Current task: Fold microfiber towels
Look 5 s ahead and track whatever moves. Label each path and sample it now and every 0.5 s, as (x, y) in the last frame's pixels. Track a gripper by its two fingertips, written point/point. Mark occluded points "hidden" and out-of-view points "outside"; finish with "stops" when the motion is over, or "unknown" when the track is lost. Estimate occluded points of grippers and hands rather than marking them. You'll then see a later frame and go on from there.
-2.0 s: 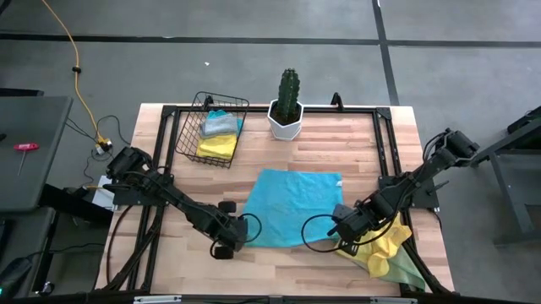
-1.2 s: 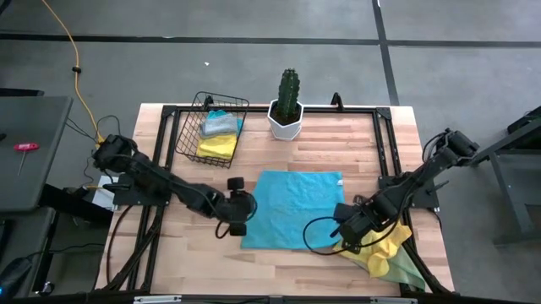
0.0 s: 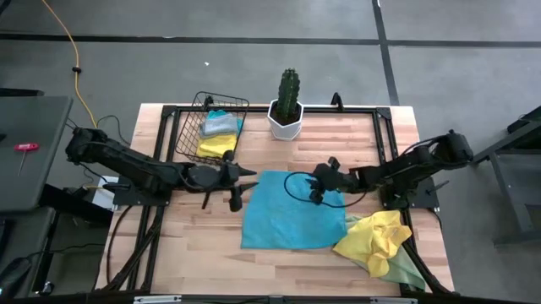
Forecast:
robot's left gripper: (257, 173)/(259, 182) (250, 170)/(252, 179) (250, 170)/(252, 179) (250, 171)/(251, 179) (247, 170)/(249, 179) (250, 183)/(253, 191) (257, 171)/(259, 175) (249, 202)/(249, 202) (234, 219)/(234, 219) (241, 216)/(241, 216) (243, 217)/(243, 217)
robot's right gripper: (306, 180)/(308, 176) (281, 182)/(281, 182) (263, 184)/(263, 184) (258, 176)/(258, 176) (292, 175)/(292, 175) (297, 173)/(297, 173) (295, 172)/(295, 172) (291, 174)/(291, 174) (268, 175)/(270, 170) (265, 165)/(271, 157) (269, 165)/(275, 158)

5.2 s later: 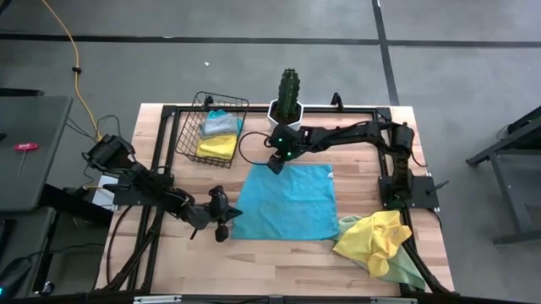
blue microfiber towel: (286, 203) (286, 203) (286, 203) (286, 203) (286, 203) (288, 206) (293, 212) stops
robot's right gripper: (269, 163)/(275, 156) (261, 165)/(267, 159) (255, 168)/(260, 161) (251, 175)/(256, 169) (250, 176)/(252, 173) (267, 186)/(267, 186) (275, 214)/(275, 213) (278, 218)/(278, 218) (276, 226)/(274, 215) (287, 227)/(285, 217) (289, 212)/(291, 201)

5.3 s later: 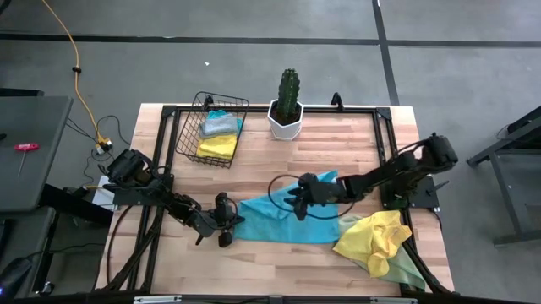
blue microfiber towel: (295, 215) (295, 215) (295, 215) (295, 215) (295, 215) (295, 215) (291, 211) (289, 206) stops
robot's right gripper: (284, 200)/(288, 194) (275, 208)/(280, 202) (274, 210)/(279, 205) (273, 210)/(278, 205) (276, 210)/(278, 207) (276, 210)/(277, 208) (261, 197)/(261, 197) (259, 163)/(259, 163) (257, 160)/(257, 160) (255, 159)/(258, 151) (287, 172)/(291, 162)

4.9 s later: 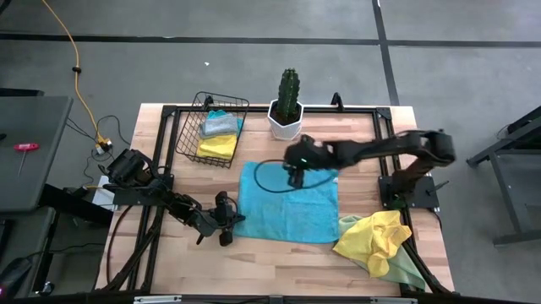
robot's left gripper: (243, 219)/(243, 219) (244, 217)/(244, 217) (236, 211)/(236, 211) (236, 208)/(236, 208) (228, 233)/(228, 235) (227, 229)/(225, 238) (225, 226)/(222, 235) (226, 225)/(223, 234) (224, 225)/(222, 233) (224, 226)/(223, 231) (224, 228)/(223, 229)
robot's right gripper: (284, 168)/(287, 158) (292, 182)/(294, 172) (292, 182)/(294, 172) (292, 181)/(294, 172) (292, 181)/(294, 171) (292, 181)/(294, 171) (292, 181)/(294, 171) (292, 181)/(294, 171) (291, 183)/(293, 173) (305, 225)/(305, 214) (320, 248)/(319, 237)

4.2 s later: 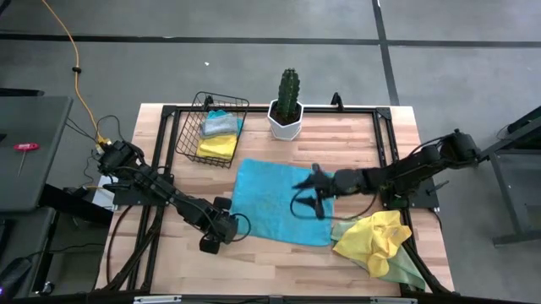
robot's right gripper: (292, 199)/(292, 189) (313, 239)/(312, 227) (324, 247)/(323, 235) (329, 250)/(328, 239) (328, 250)/(327, 241) (327, 250)/(327, 249) (322, 249)/(322, 245) (326, 251)/(324, 241) (331, 250)/(329, 241) (330, 249)/(328, 240) (330, 245)/(329, 240)

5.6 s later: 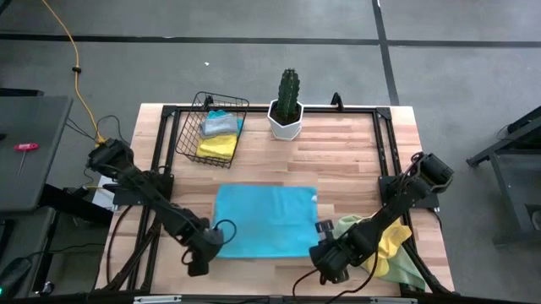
blue microfiber towel: (265, 221) (261, 227) (262, 219) (262, 215) (263, 213) stops
robot's left gripper: (206, 257)/(206, 257) (209, 249)/(209, 249) (214, 213)/(214, 213) (213, 206)/(213, 206) (213, 197)/(213, 197) (213, 195)/(213, 195) (211, 193)/(213, 195) (209, 187)/(212, 193) (216, 189)/(219, 195) (246, 219)/(247, 227) (235, 222)/(234, 229)
robot's right gripper: (320, 253)/(320, 253) (314, 243)/(314, 243) (313, 216)/(313, 216) (311, 204)/(311, 204) (313, 201)/(313, 201) (312, 197)/(312, 197) (311, 197)/(311, 197) (310, 197)/(310, 197) (307, 192)/(311, 185) (327, 197)/(331, 188) (308, 215)/(310, 206)

